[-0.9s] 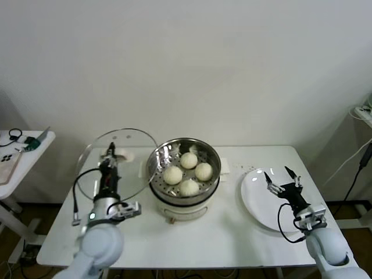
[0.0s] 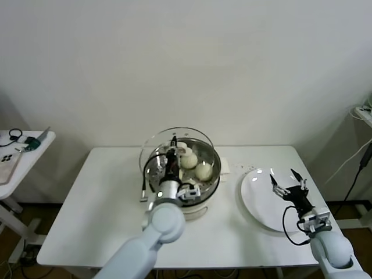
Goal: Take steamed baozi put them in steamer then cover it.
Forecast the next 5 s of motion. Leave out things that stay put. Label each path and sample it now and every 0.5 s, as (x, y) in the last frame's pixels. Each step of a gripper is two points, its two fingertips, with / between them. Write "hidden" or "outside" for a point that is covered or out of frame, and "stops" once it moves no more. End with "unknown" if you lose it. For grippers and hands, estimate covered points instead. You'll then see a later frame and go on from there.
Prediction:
glass lid with white handle: (176, 160) (181, 163) (182, 165) stops
robot's left gripper: (171, 138)/(172, 140) (178, 142)/(178, 143) (181, 143)/(181, 145) (182, 146)/(182, 148) (183, 147)/(183, 148) (183, 147)/(183, 149) (181, 147)/(182, 149) (182, 144)/(182, 151) (179, 141)/(181, 157) (171, 147)/(177, 164) (125, 156)/(143, 171)

